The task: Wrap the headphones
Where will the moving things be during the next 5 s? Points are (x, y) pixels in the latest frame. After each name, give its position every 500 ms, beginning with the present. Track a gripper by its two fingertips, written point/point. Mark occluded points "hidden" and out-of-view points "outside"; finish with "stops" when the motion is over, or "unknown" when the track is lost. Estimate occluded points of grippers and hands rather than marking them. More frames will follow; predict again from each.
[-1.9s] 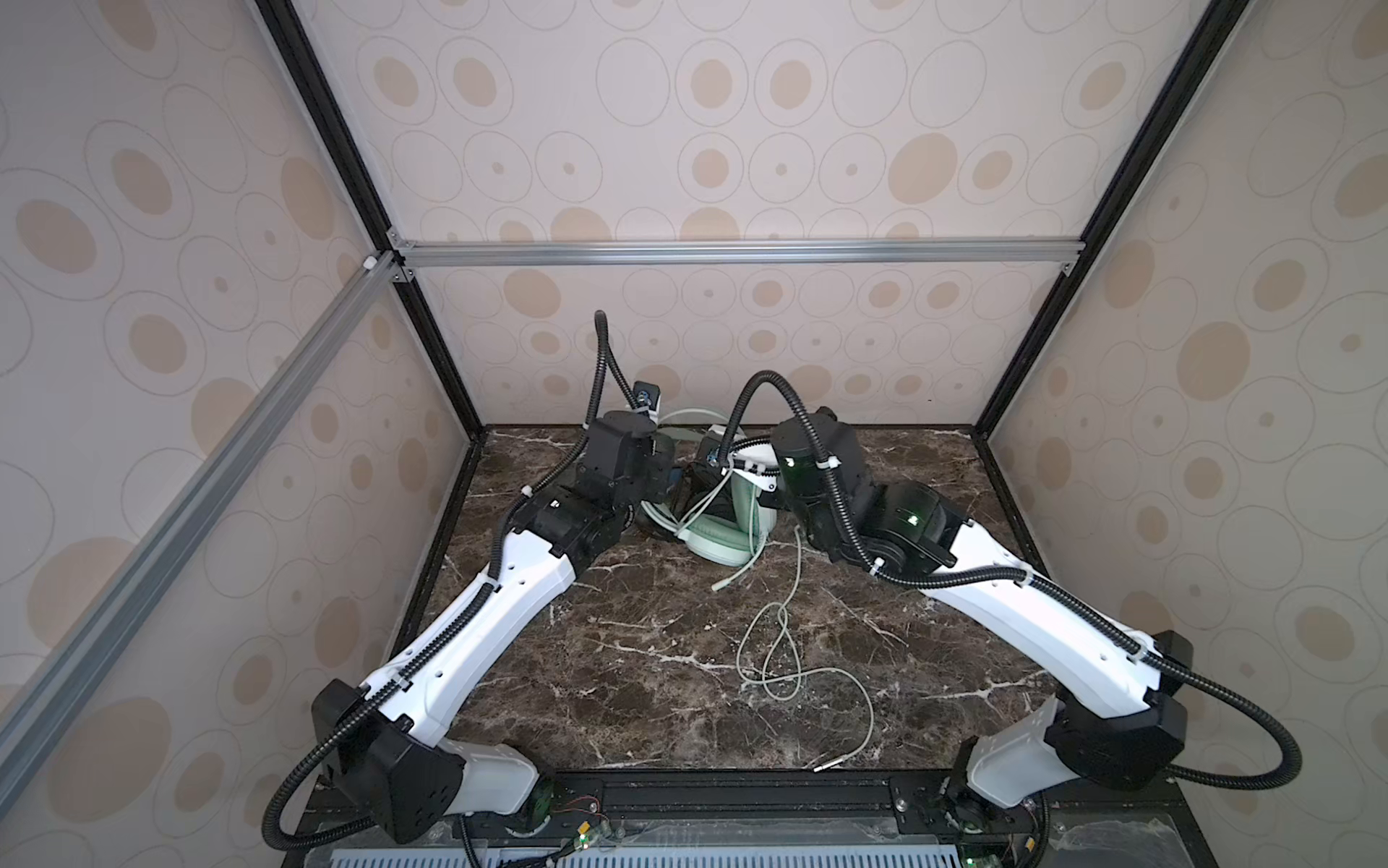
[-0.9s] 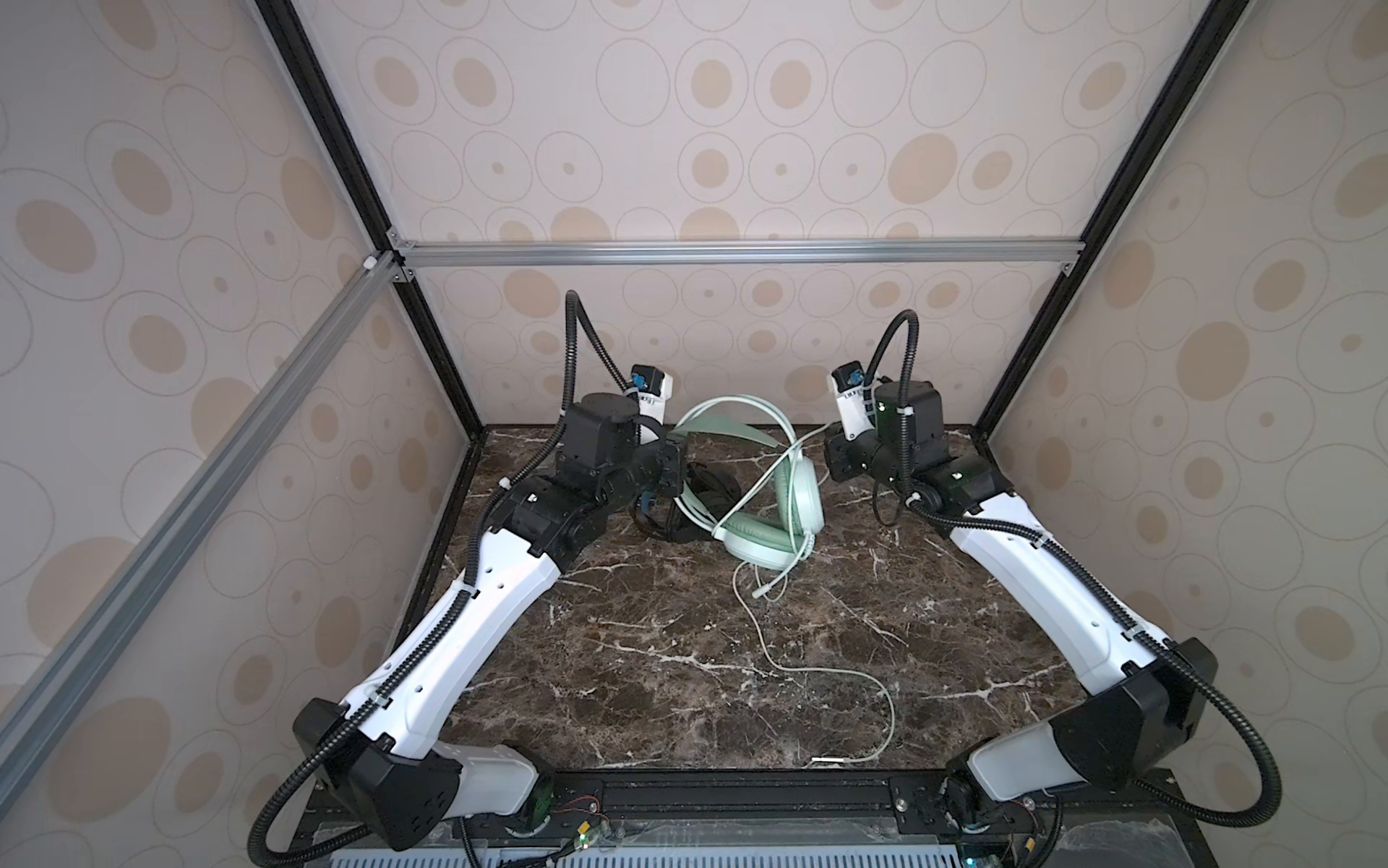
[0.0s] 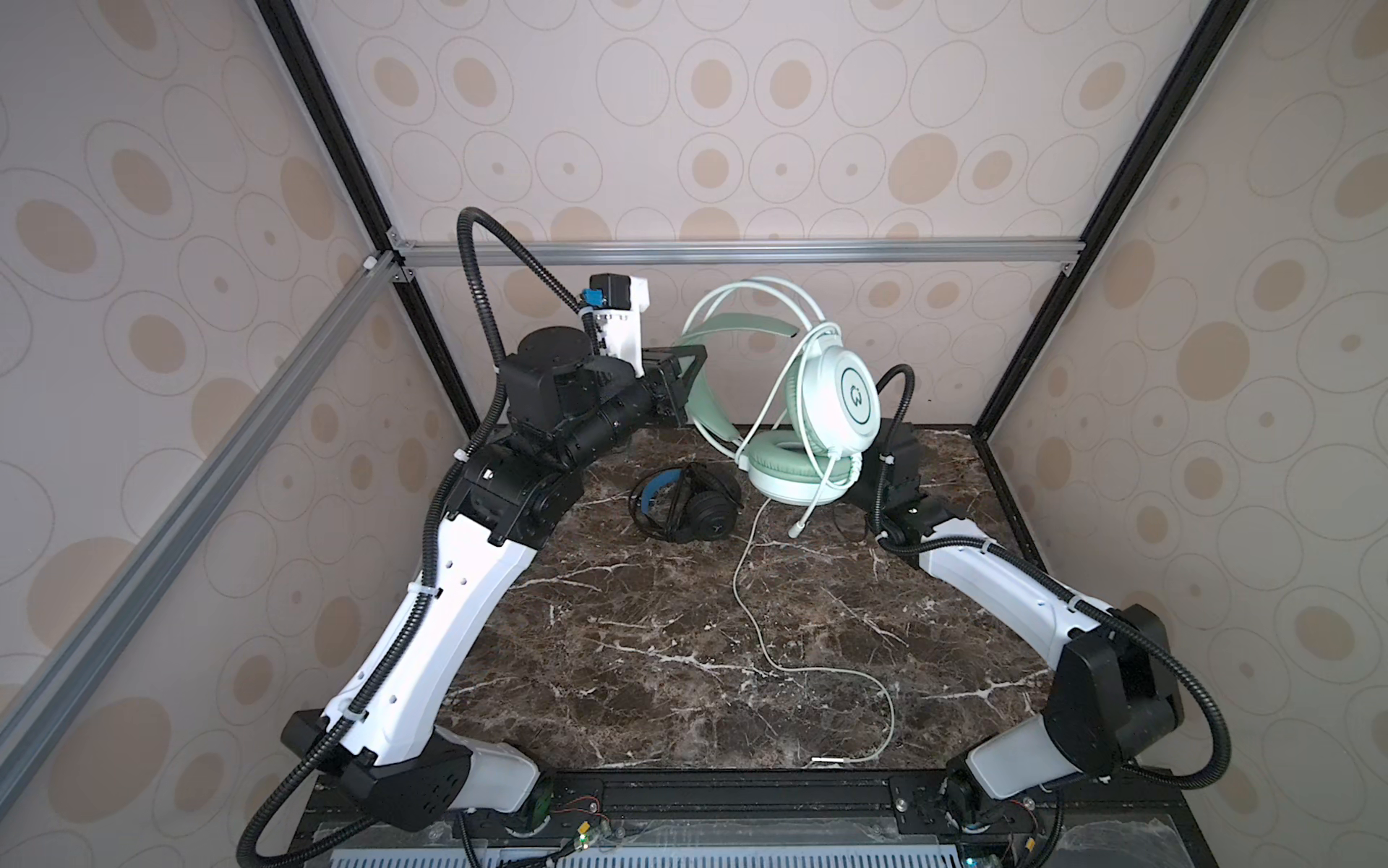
mint green headphones with cable: (781, 397) (774, 354) (768, 311) (760, 298) (751, 344) (742, 391) (739, 438) (740, 458) (740, 471) (755, 484) (784, 458)
robot's left gripper: (699, 353)/(700, 353) (706, 322)/(708, 321) (686, 308)/(687, 307) (679, 317)/(680, 316) (664, 365)/(665, 365) (658, 368)/(659, 368) (666, 382)/(667, 382) (670, 411)/(672, 411) (674, 417)/(675, 418) (683, 421)/(685, 422) (713, 403)/(715, 404)
robot's right gripper: (776, 443)/(780, 442) (759, 450)/(759, 449) (750, 469)/(750, 469) (740, 484)/(741, 484) (754, 461)/(755, 460) (773, 439)/(773, 439) (780, 430)/(781, 429) (791, 426)/(792, 424) (829, 417)/(831, 414) (872, 422)/(875, 421) (841, 421)/(844, 420)

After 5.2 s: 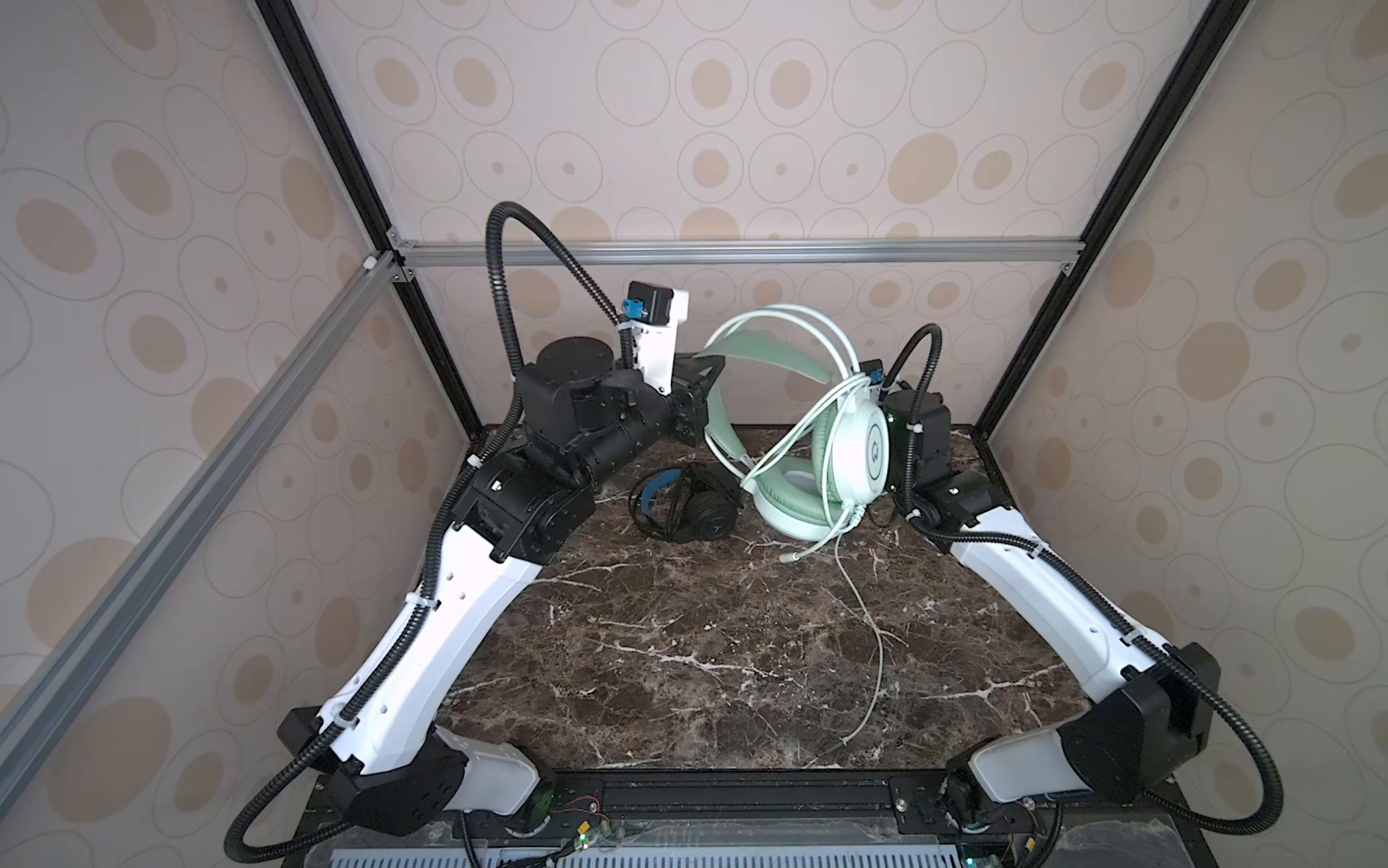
mint green headphones with cable: (798, 430) (801, 345) (773, 277) (744, 247) (736, 326) (711, 454) (715, 492) (733, 516) (761, 482) (789, 438) (802, 397)
robot's left gripper: (720, 361)/(721, 361) (708, 294)/(709, 294) (676, 262)/(677, 262) (646, 262)/(646, 261) (653, 325)/(654, 324) (644, 426)/(645, 426) (643, 452)/(645, 452) (676, 466)/(677, 467) (699, 419)/(700, 419) (722, 378)/(724, 378) (721, 335)/(722, 335)
robot's right gripper: (826, 419)/(829, 418) (795, 425)/(797, 425) (761, 442)/(761, 442) (740, 485)/(740, 485) (731, 510)/(731, 510) (736, 468)/(736, 468) (779, 442)/(779, 442) (809, 439)/(811, 437) (828, 441)/(830, 440) (818, 446)/(819, 445) (804, 488)/(819, 481)

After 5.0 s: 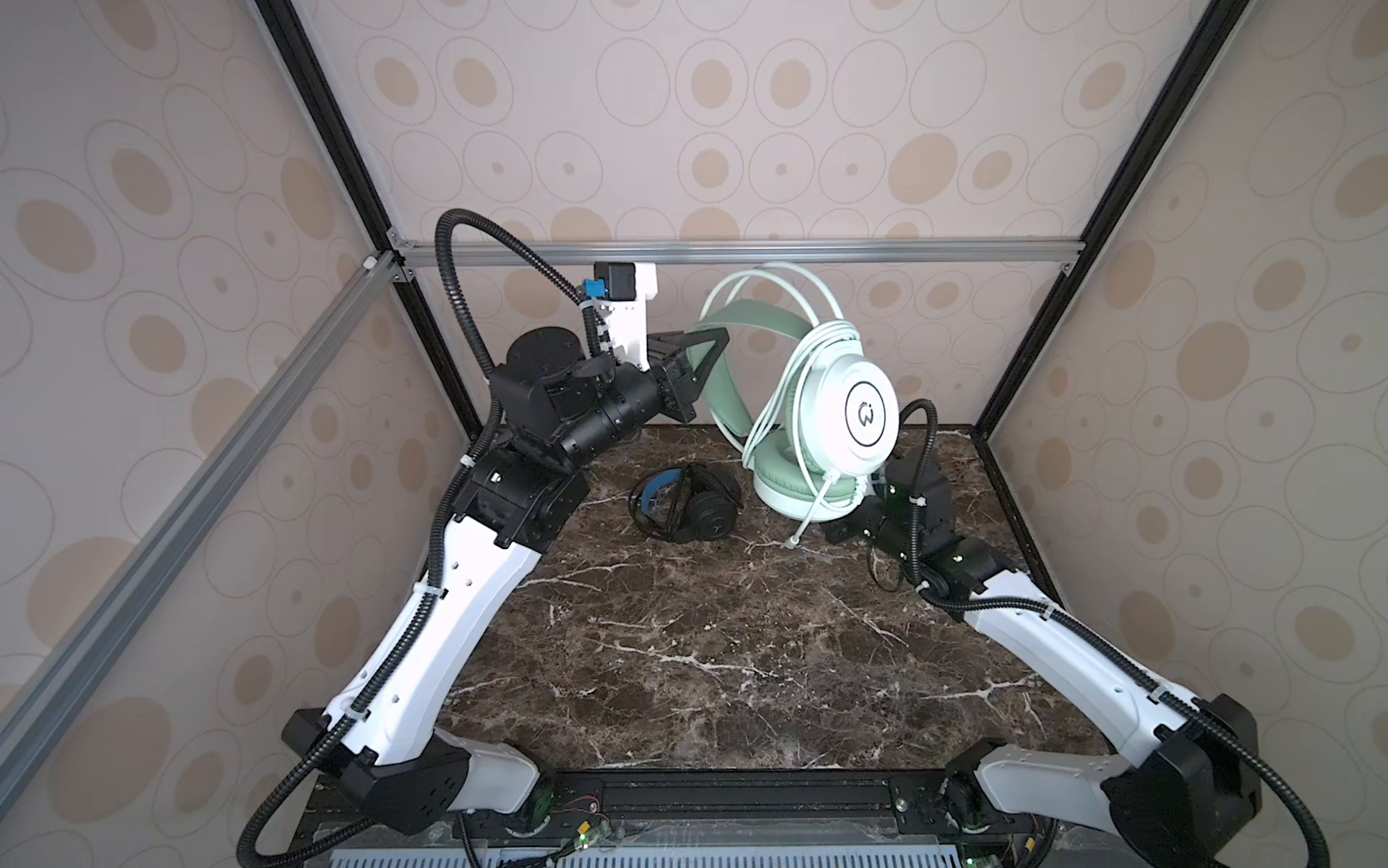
mint green headphones with cable: (802, 397) (800, 388) (792, 375) (785, 365) (753, 319) (744, 299) (735, 330) (716, 467) (720, 506) (728, 514) (735, 523)
robot's left gripper: (721, 335)/(722, 335) (715, 329)/(717, 329) (705, 322)/(706, 322) (699, 317)/(700, 317) (656, 309)/(657, 309) (660, 322)/(661, 321) (657, 348)/(658, 347) (657, 440)/(658, 440) (658, 464)/(659, 464) (672, 477)/(673, 477) (678, 475)/(680, 475)
robot's right gripper: (804, 488)/(819, 481) (801, 500)/(813, 494) (802, 504)/(814, 499) (809, 507)/(811, 506) (808, 512)/(811, 511) (784, 541)/(787, 539) (741, 561)/(744, 558) (721, 464)/(724, 460) (780, 446)/(783, 444) (795, 482)/(797, 480) (792, 505)/(803, 495)

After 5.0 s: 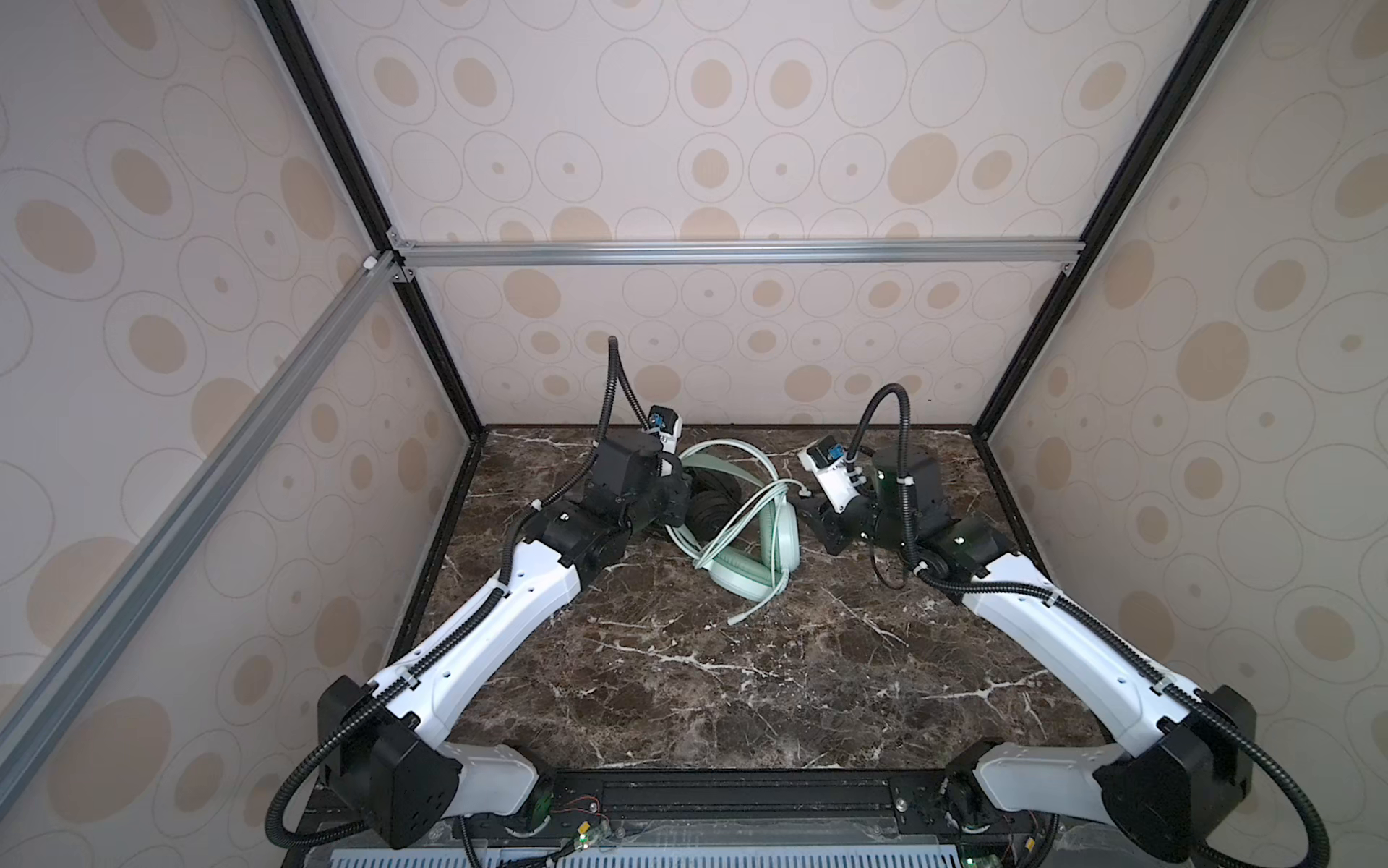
mint green headphones with cable: (735, 523) (735, 522) (791, 507) (830, 512) (850, 519) (848, 538) (839, 540) (837, 540) (837, 539) stops
robot's left gripper: (678, 475)/(680, 475) (677, 478)/(678, 478) (729, 473)/(730, 473) (789, 486)/(790, 485) (791, 504)/(793, 503) (791, 513)/(798, 511) (780, 516)/(807, 508) (776, 491)/(824, 486) (578, 522)/(635, 513) (506, 574)/(562, 557) (503, 559)/(557, 544)
robot's right gripper: (792, 505)/(803, 495) (819, 529)/(854, 511) (880, 494)/(944, 481) (902, 482)/(971, 470) (908, 484)/(979, 470) (907, 480)/(977, 466) (906, 479)/(976, 465) (902, 521)/(969, 512) (909, 545)/(971, 548) (899, 541)/(954, 544) (887, 539)/(938, 541)

